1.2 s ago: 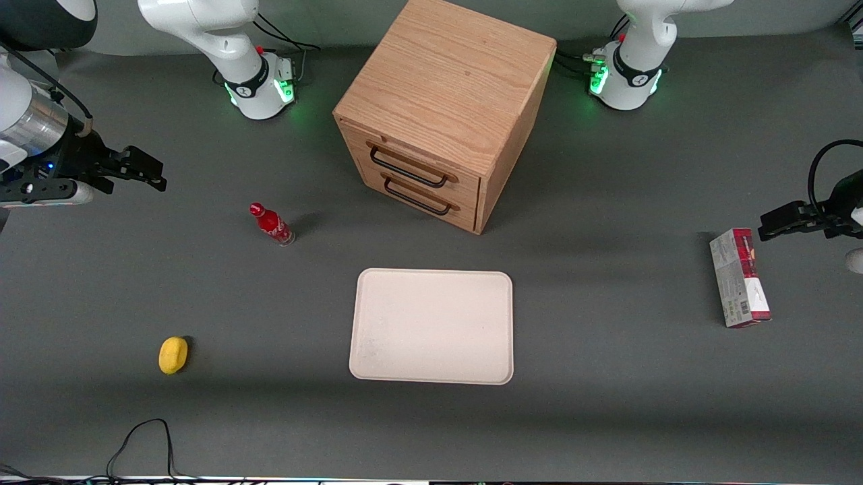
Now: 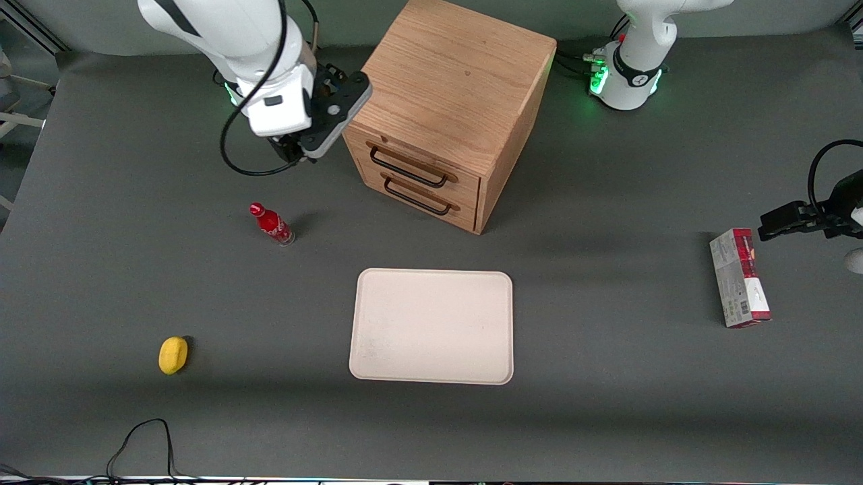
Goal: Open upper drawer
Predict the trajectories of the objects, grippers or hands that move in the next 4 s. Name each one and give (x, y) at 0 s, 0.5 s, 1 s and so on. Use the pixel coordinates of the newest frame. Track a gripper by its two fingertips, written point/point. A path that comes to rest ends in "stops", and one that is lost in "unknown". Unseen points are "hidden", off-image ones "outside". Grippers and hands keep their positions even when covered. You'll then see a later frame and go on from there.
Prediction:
wooden upper drawer with black handle: (440, 110) (440, 110) (440, 110) (440, 110) (430, 128) (407, 171) (391, 200) (382, 214) (382, 214)
left gripper: (361, 86)/(340, 73) (394, 130)/(373, 110) (419, 162)/(398, 140) (428, 175)/(405, 155) (417, 198)/(394, 179) (380, 237)/(358, 218) (351, 261)/(332, 242) (333, 268)/(314, 250) (280, 277)/(254, 254)

